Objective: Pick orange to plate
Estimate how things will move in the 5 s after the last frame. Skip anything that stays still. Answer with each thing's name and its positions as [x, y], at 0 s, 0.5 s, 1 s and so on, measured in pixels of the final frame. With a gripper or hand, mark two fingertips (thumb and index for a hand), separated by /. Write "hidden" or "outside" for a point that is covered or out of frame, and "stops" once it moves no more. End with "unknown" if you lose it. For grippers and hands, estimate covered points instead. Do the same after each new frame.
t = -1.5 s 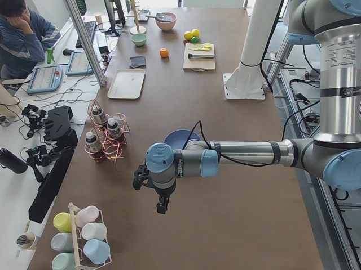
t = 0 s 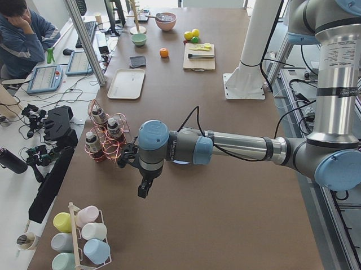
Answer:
blue plate: [183, 146] [183, 146] [183, 146] [183, 146] [183, 146] [183, 146] [183, 146] [183, 146] [178, 131] [171, 109] [173, 92]
robot's left gripper: [146, 194]/[155, 174] [139, 191]/[150, 172] [144, 176]/[153, 158] [160, 173]/[165, 156] [171, 171]/[175, 155] [176, 168]/[179, 155] [179, 167]/[181, 160] [180, 167]/[182, 162] [181, 156]/[181, 155] [170, 127]/[170, 127] [169, 107]/[169, 107]
robot's right gripper: [180, 2]/outside [179, 2]/outside [177, 2]/outside [175, 9]/[175, 4] [173, 19]/[173, 14] [173, 22]/[173, 17] stops

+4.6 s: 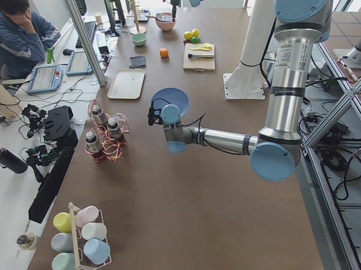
blue plate: [170, 103] [173, 88] [175, 85] [176, 83] stops
robot's left gripper: [168, 121]/[168, 120] [172, 103]/[172, 102] [177, 94]/[177, 93] [174, 95]/[175, 88] [161, 116]/[163, 102] [148, 153]/[154, 137] [151, 183]/[159, 165] [155, 187]/[162, 169] [155, 187]/[163, 169] [156, 189]/[164, 171] [157, 190]/[165, 172]
robot's right gripper: [173, 22]/[173, 17] [173, 22]/[173, 17] [173, 22]/[173, 17] [172, 23]/[171, 18] [166, 32]/[167, 27] [164, 41]/[165, 35] [162, 49]/[163, 42] [163, 53]/[163, 46] [164, 55]/[164, 49] [164, 56]/[165, 50] [161, 56]/[162, 51]

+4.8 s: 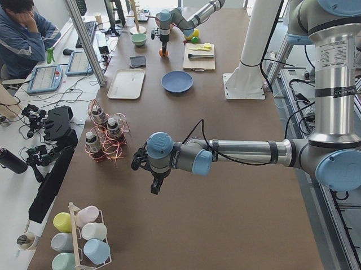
orange: [164, 53] [168, 62] [173, 70] [176, 76] [176, 78] [176, 81] stops
person's hand: [24, 13]/[30, 9] [21, 14]/[27, 9] [19, 14]/[25, 9] [18, 14]/[23, 9] [17, 14]/[22, 8] stops
robot's left gripper: [157, 190]/[165, 171] [158, 190]/[165, 172] [158, 190]/[165, 171] [158, 190]/[165, 171] [158, 190]/[165, 171] [158, 190]/[165, 172] [159, 196]/[166, 177] [162, 199]/[167, 180] [162, 197]/[167, 177] [163, 194]/[167, 174] [163, 194]/[167, 174]
robot's right gripper: [163, 56]/[164, 51] [161, 61]/[163, 56] [169, 74]/[172, 68] [176, 81]/[179, 75] [176, 84]/[179, 77] [173, 83]/[177, 75] [165, 64]/[168, 56] [162, 32]/[163, 25] [169, 15]/[169, 9] [175, 7]/[174, 1] [177, 7]/[177, 2]

